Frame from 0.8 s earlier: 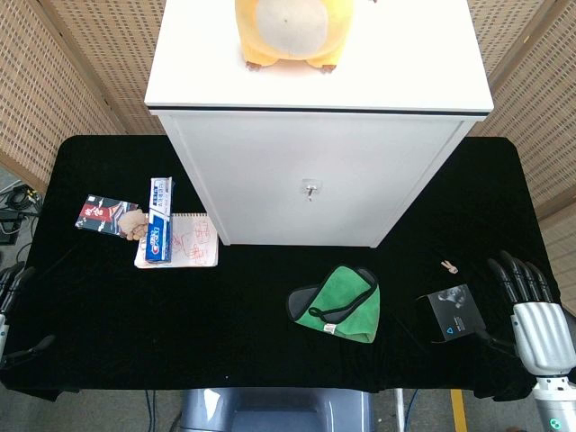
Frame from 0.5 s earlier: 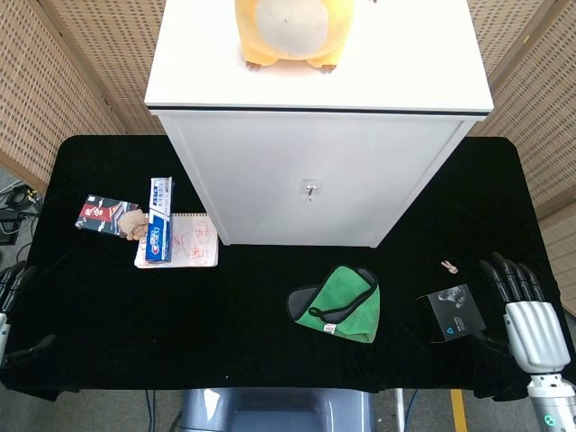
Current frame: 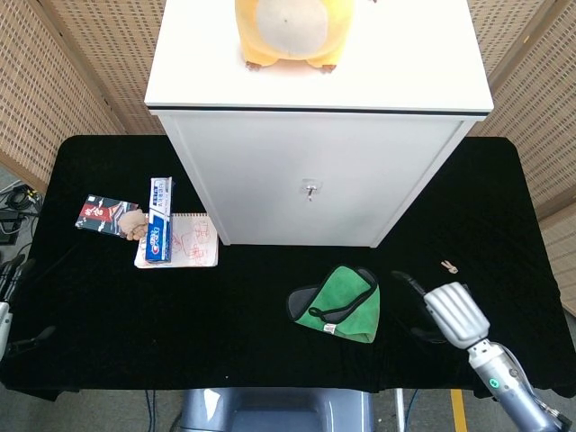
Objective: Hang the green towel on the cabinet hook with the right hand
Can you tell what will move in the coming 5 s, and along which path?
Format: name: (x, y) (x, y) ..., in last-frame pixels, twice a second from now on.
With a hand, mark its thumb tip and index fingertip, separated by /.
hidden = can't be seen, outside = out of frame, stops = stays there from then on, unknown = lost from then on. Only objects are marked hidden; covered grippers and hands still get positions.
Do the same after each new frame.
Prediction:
green towel with gray backing: (337, 304) (337, 304) (337, 304) (337, 304) (337, 304) (334, 301) (329, 289) (332, 268) (343, 265) stops
right robot hand: (412, 330)/(392, 273) (369, 341)/(340, 295) (356, 338)/(329, 300) (357, 335)/(337, 303) (356, 330)/(343, 305) (348, 319)/(342, 298) (341, 297)/(337, 272) (338, 268)/(340, 240) (342, 258)/(345, 229) (338, 257)/(341, 228) (337, 254)/(340, 225)

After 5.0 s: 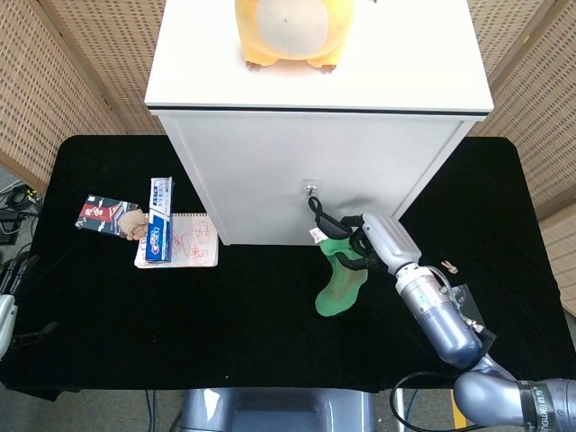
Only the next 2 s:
right robot hand: (337, 254)/(340, 225) (335, 253)/(339, 224) (336, 253)/(338, 224) (338, 260)/(339, 224) (362, 275)/(360, 235)

